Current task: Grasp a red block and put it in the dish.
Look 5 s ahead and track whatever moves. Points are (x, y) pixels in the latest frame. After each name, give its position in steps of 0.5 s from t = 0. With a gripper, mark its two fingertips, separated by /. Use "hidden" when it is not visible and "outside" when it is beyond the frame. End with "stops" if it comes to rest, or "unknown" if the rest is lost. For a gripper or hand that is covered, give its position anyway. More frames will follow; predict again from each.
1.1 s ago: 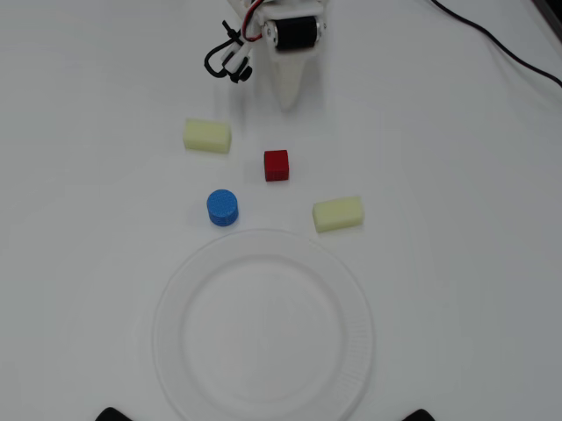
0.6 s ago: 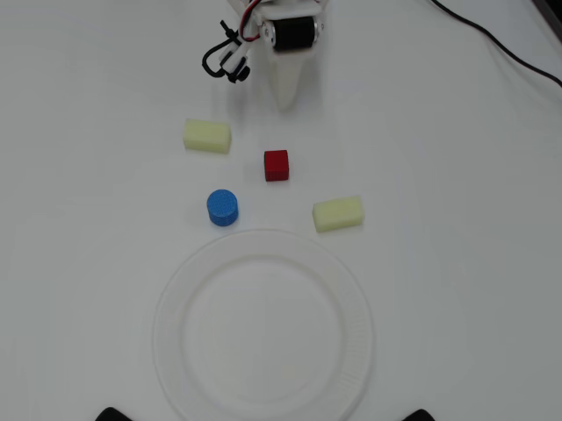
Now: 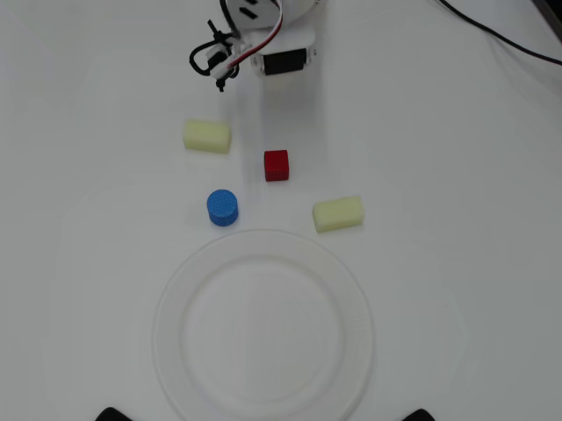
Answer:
red cube: (277, 166) (277, 166) (276, 165) (274, 164) (271, 165) (272, 189) (284, 242) (282, 277) (281, 277) (284, 263) (283, 258)
white plate: (263, 336) (263, 336) (263, 336) (263, 336) (263, 336) (263, 336) (263, 336) (263, 336) (263, 336) (260, 315) (258, 310)
blue cylinder: (222, 208) (222, 208) (222, 208) (222, 208) (222, 208) (222, 208) (222, 208) (222, 208) (222, 208) (220, 199) (219, 194)
white robot gripper: (287, 89)/(285, 74) (303, 152)/(292, 111) (299, 181)/(288, 134) (285, 178)/(280, 149) (272, 180)/(271, 163) (276, 208)/(272, 188) (291, 261)/(282, 239) (289, 298)/(280, 274) (287, 297)/(279, 275) (300, 289)/(277, 256) (298, 226)/(277, 181)

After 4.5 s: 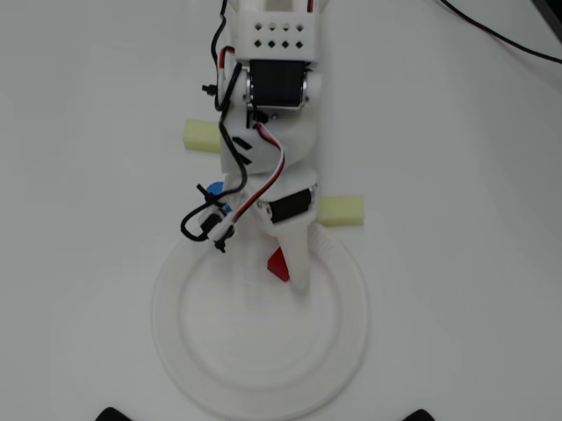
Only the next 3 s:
white robot gripper: (300, 289)/(277, 256) (298, 226)/(277, 181) (296, 163)/(278, 105) (286, 135)/(276, 100) (276, 107)/(274, 96) stops

